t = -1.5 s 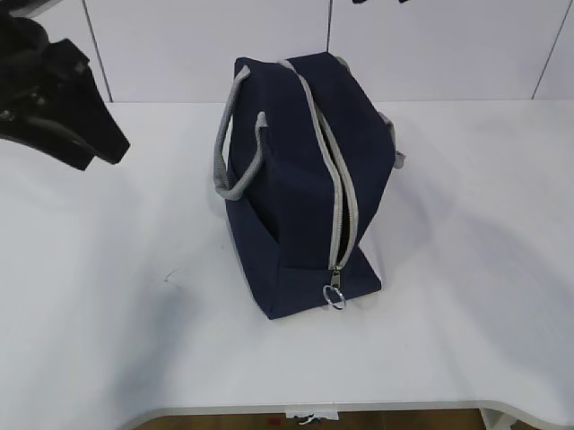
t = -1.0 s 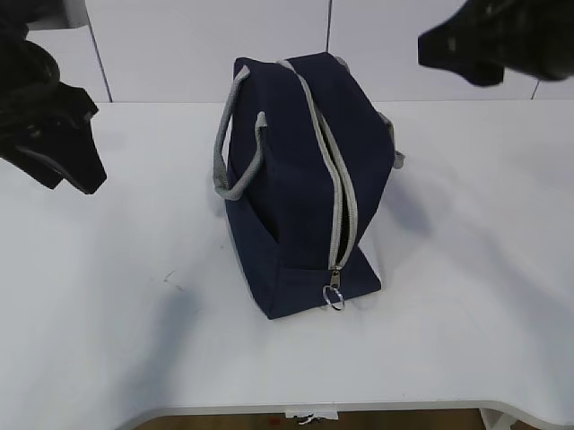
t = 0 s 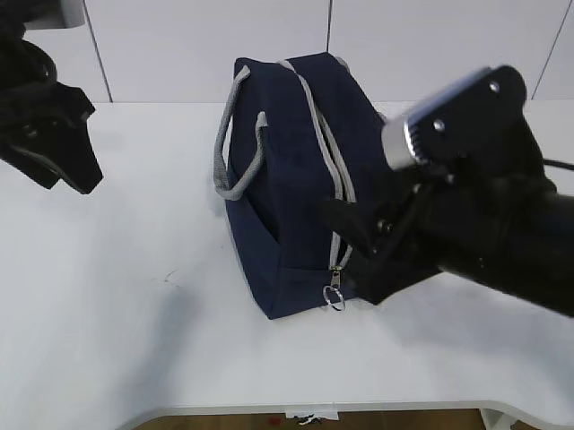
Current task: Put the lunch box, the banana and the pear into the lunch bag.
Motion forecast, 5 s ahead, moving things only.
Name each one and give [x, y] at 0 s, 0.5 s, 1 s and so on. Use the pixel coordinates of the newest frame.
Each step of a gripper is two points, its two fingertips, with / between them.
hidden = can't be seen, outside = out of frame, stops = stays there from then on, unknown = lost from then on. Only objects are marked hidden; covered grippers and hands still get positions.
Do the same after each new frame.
navy lunch bag with gray handles: [302, 184] [302, 184] [302, 184] [302, 184] [302, 184] [302, 184] [302, 184] [299, 180] [291, 171] [283, 162] [277, 158]
robot's left gripper: [59, 179]/[92, 183] [60, 179]/[93, 183] [60, 179]/[93, 183] [60, 179]/[93, 183] [60, 179]/[93, 183] [62, 179]/[91, 183] [64, 179]/[92, 183] [71, 180]/[99, 182] [81, 180]/[108, 181] [108, 187]/[135, 189] [135, 189]/[160, 193]
robot's right gripper: [329, 214]/[367, 187] [352, 281]/[388, 257] [338, 309]/[372, 287] [318, 329]/[350, 304] [315, 322]/[345, 298] [323, 316]/[339, 303] [333, 312]/[333, 312] [343, 292]/[343, 292] [347, 244]/[347, 244] [310, 154]/[310, 154] [275, 82]/[275, 82]

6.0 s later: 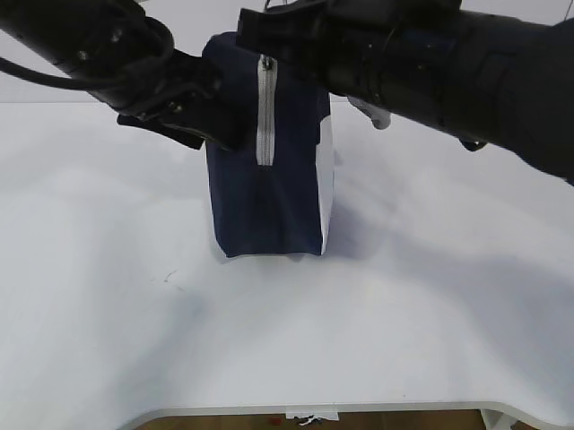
navy lunch bag with gray handles: [270, 144] [255, 152] [240, 159] [236, 170] [231, 190] [222, 204] [218, 203] [219, 202] [219, 198] [210, 201] [201, 204]
robot's left gripper: [203, 138]/[235, 138] [237, 143]/[238, 144] [157, 153]/[157, 153] [141, 173]/[141, 173] [125, 206]/[125, 206] [112, 211]/[121, 218] [122, 140]/[154, 157] [160, 98]/[195, 110] [186, 114]/[192, 116] [150, 139]/[150, 139] [138, 130]/[139, 130]
robot's right gripper: [273, 28]/[273, 28] [271, 20]/[271, 20] [262, 11]/[262, 11] [301, 14]/[301, 14] [318, 39]/[318, 39] [291, 87]/[291, 87] [283, 106]/[284, 106] [274, 87]/[274, 88] [273, 83]/[273, 83] [269, 45]/[269, 45] [329, 57]/[329, 57]

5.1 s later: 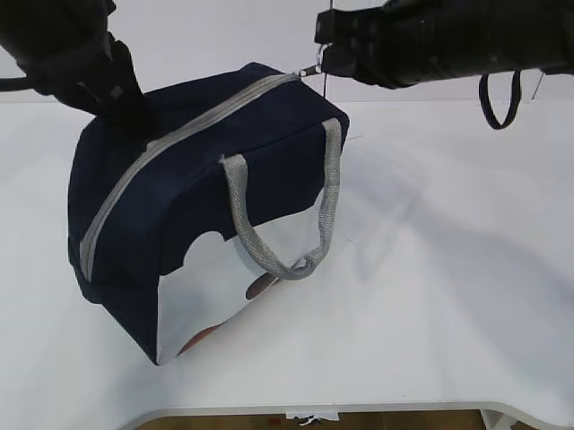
navy lunch bag with gray handles: [200, 204] [184, 216] [176, 221] [170, 225] [169, 224] [169, 217] [166, 202] [166, 199] [170, 210] stops
robot's left gripper: [137, 130]/[137, 130] [120, 118]/[121, 119] [106, 87]/[127, 101] [176, 55]/[205, 67] [218, 93]/[233, 99] [220, 93]/[221, 94] [210, 58]/[211, 59] [205, 56]/[206, 57] [224, 88]/[225, 88] [216, 96]/[217, 97] [205, 96]/[210, 99]
robot's right gripper: [333, 70]/[333, 70] [338, 129]/[338, 129] [318, 103]/[318, 103] [314, 108]/[314, 108] [313, 109]/[313, 109] [318, 102]/[318, 102] [316, 129]/[316, 129] [312, 145]/[312, 145] [302, 142]/[326, 146] [315, 144]/[342, 140] [367, 148]/[396, 142]

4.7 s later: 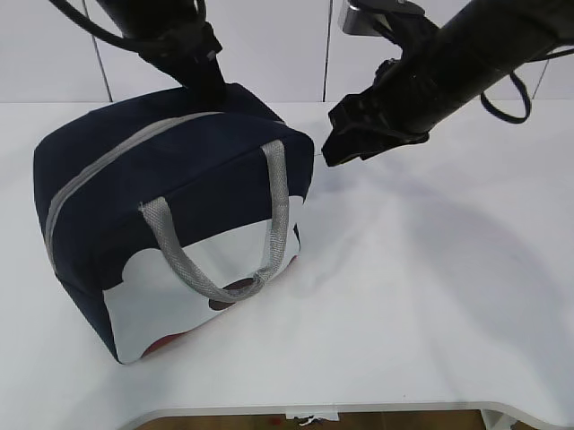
robot's left gripper: [215, 96]/[217, 97] [180, 89]/[198, 100] outside/[142, 10] outside outside stops
robot's right gripper: [333, 158]/[360, 152] [369, 135]/[399, 130] [391, 107]/[425, 102] [471, 110]/[508, 102] outside outside outside stops

